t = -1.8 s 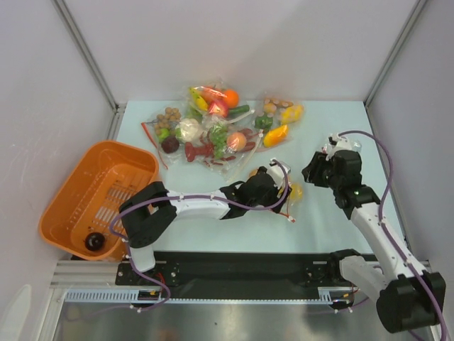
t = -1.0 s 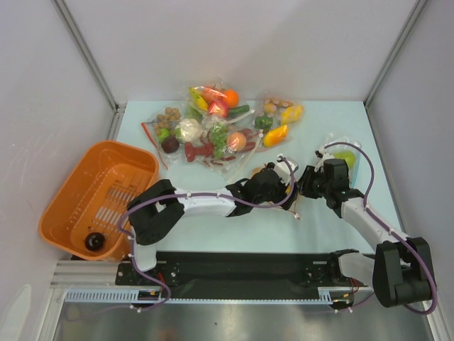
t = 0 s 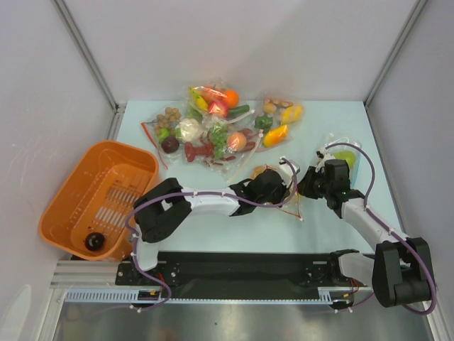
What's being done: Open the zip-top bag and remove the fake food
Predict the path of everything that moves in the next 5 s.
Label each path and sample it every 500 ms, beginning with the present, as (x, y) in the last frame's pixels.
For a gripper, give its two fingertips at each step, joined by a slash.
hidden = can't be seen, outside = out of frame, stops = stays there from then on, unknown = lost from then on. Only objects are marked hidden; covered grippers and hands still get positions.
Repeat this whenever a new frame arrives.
clear zip-top bag with orange zipper: (280, 189) (273, 188) (262, 185) (255, 184) (255, 187) (256, 189) stops
yellow toy pear: hidden (285, 195) (274, 195) (264, 196) (260, 199) (255, 197) (249, 193) (242, 188) (220, 178) (163, 160) (139, 173)
yellow toy bell pepper: hidden (283, 188) (272, 182) (264, 179) (264, 182) stops
orange toy food piece: (262, 172) (260, 171) (250, 167) (246, 166) (249, 169) (249, 170) stops
robot's left gripper: (288, 193)/(289, 193) (281, 194)/(281, 194) (269, 197)/(269, 197) (258, 191)/(258, 191) (259, 194)/(259, 194) (255, 190)/(255, 190) (249, 183)/(249, 183) (243, 175)/(243, 175) (217, 163)/(217, 163) (153, 147)/(153, 147) (123, 153)/(132, 151)
robot's right gripper: (295, 187)/(297, 188) (296, 188)/(298, 188) (287, 187)/(298, 190) (280, 194)/(292, 197) (266, 199)/(276, 200) (271, 198)/(271, 198) (278, 197)/(278, 197) (281, 196)/(281, 196) stops

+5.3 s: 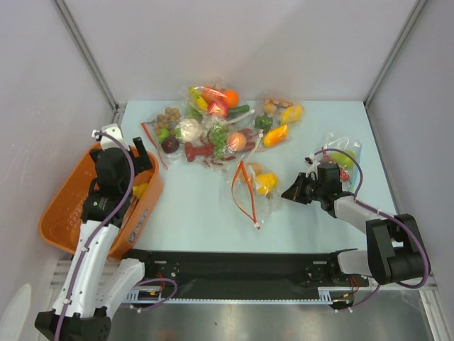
clear zip-top bag with orange zipper: (255, 192) (258, 192) (259, 193) (259, 193) (259, 192) (263, 192) (265, 191) (267, 187) (269, 185) stops
yellow toy bell pepper: (265, 183) (268, 183) (268, 183) (268, 183) (269, 183) (271, 183) (272, 183) (271, 187) stops
small brown toy nut: (269, 195) (271, 195) (271, 195) (271, 195) (271, 195) (274, 195) (275, 195) hidden (281, 198) stops
robot's left gripper: (116, 159)/(142, 151) (163, 155)/(186, 158) (228, 167)/(236, 171) (241, 178)/(248, 182) (253, 188)/(260, 192) (255, 191)/(262, 195) (256, 192)/(263, 196) (259, 187)/(267, 193) (258, 181)/(270, 191) (262, 183)/(275, 194) (263, 186)/(277, 197)
robot's right gripper: (283, 195)/(283, 195) (284, 195)/(284, 195) (284, 195)/(284, 195) (284, 195)/(284, 195) (284, 195)/(284, 195) (289, 186)/(291, 187) (279, 170)/(289, 174) (276, 171)/(280, 173) (277, 174)/(278, 175) stops

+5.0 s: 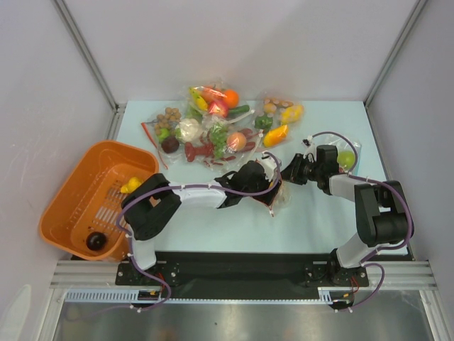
yellow toy bell pepper: (272, 188) (270, 186) (261, 179) (253, 172) (238, 164) (196, 147) (143, 147) (131, 163) (141, 177) (144, 181) (143, 181)
robot's left gripper: (263, 186)/(277, 197) (261, 187)/(274, 198) (253, 179)/(267, 189) (248, 170)/(263, 180) (229, 166)/(244, 175) (189, 151)/(206, 154) (135, 152)/(152, 145) (116, 169)/(133, 158) (111, 170)/(132, 157) (150, 161)/(173, 157) (220, 153)/(243, 160)
robot's right gripper: (277, 176)/(278, 176) (279, 179)/(279, 179) (286, 179)/(286, 179) (289, 180)/(289, 180) stops

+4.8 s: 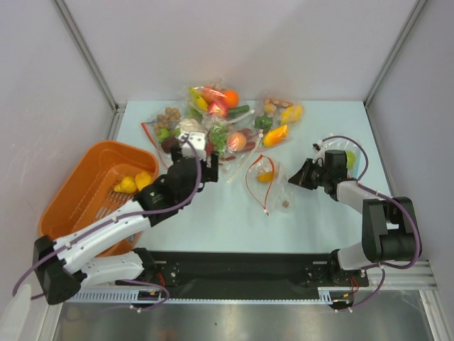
clear zip-top bag with orange zipper: (270, 185) (270, 185) (270, 186) (271, 187) (275, 184) (278, 181) (278, 179) (278, 179) (278, 182) stops
orange toy food piece: (265, 175) (265, 176) (266, 177) (267, 177) (267, 176) (269, 172) (271, 167) (272, 165) hidden hidden hidden
small brown toy nut: (285, 204) (286, 205) (286, 205) (287, 206) (289, 193) (286, 185) (281, 184) (278, 184) hidden hidden hidden
robot's left gripper: (191, 155)/(215, 159) (240, 155)/(256, 163) (253, 168)/(261, 172) (261, 179)/(268, 183) (259, 180)/(265, 183) (256, 180)/(261, 184) (250, 184)/(256, 187) (251, 183)/(257, 186) (260, 179)/(267, 183) (266, 183)/(275, 188) (269, 184)/(278, 190)
robot's right gripper: (290, 180)/(290, 180) (290, 180)/(290, 180) (289, 181)/(289, 181) (289, 181)/(289, 181) (290, 172)/(292, 173) (283, 153)/(291, 157) (283, 150)/(297, 154) (271, 153)/(282, 156) (271, 161)/(275, 161) (273, 168)/(275, 168) (274, 171)/(275, 172)

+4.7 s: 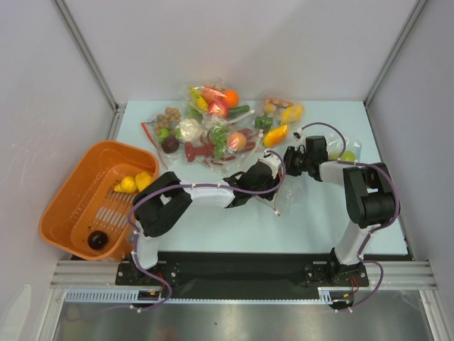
clear zip-top bag with orange zipper: (279, 185) (276, 184) (274, 183) (272, 186) (269, 186) stops
robot's left gripper: (267, 184)/(276, 190) (269, 184)/(277, 188) (262, 183)/(270, 187) (258, 187)/(264, 190) (259, 184)/(259, 184) (259, 180)/(260, 180) (261, 184)/(267, 187) (260, 188)/(267, 191) (260, 187)/(268, 191) (262, 188)/(264, 189) (261, 184)/(263, 185)

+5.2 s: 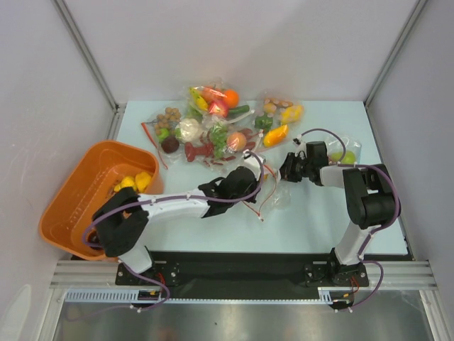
clear zip-top bag with orange zipper: (266, 189) (266, 189) (266, 190) (266, 190) (266, 190) (267, 191) (268, 193) (270, 195) (274, 198) stops
robot's left gripper: (257, 187)/(259, 188) (245, 177)/(246, 178) (179, 155)/(181, 155) (137, 163)/(141, 161) (125, 172)/(146, 161) (190, 153)/(213, 154) (249, 164)/(259, 167) (257, 175)/(263, 177) (264, 183)/(270, 186) (266, 182)/(272, 185) (262, 188)/(269, 191)

